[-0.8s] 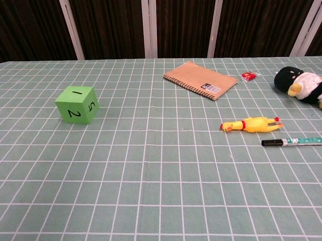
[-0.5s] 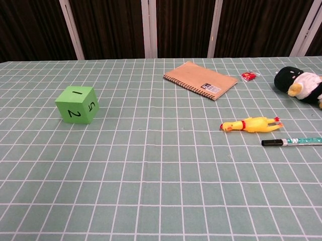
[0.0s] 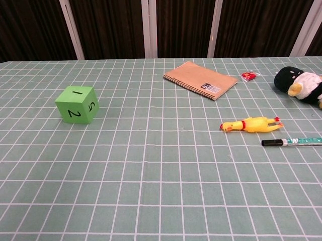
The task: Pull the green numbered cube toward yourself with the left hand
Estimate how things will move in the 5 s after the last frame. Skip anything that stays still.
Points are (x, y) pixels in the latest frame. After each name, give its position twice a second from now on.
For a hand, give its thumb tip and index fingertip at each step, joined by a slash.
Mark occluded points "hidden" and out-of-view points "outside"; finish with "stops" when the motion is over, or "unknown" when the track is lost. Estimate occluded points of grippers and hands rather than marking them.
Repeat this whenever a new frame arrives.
green numbered cube: (77, 104) (77, 104) (77, 104) (77, 104) (77, 104) (78, 104) (77, 105) (75, 105) (72, 106) (65, 106) (53, 109)
left robot hand: outside outside outside (75, 78)/(94, 76) (77, 85)/(94, 83) (77, 91)/(92, 88) (79, 89)/(95, 85) (84, 88)/(99, 84) (78, 95)/(93, 91) (67, 97)/(82, 94) (49, 97)/(65, 95)

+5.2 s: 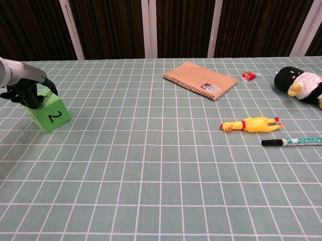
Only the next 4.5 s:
green numbered cube: (48, 110) (33, 113) (29, 115) (28, 118) (26, 124) (29, 127) (42, 128) (50, 126) stops
left robot hand: (41, 98)/(57, 95) (18, 99)/(34, 95) (3, 105)/(20, 99) (0, 109)/(15, 103) (0, 117)/(8, 111) (0, 127)/(9, 119) (0, 135)/(21, 123) (10, 131)/(33, 116) (0, 111)/(17, 102) outside

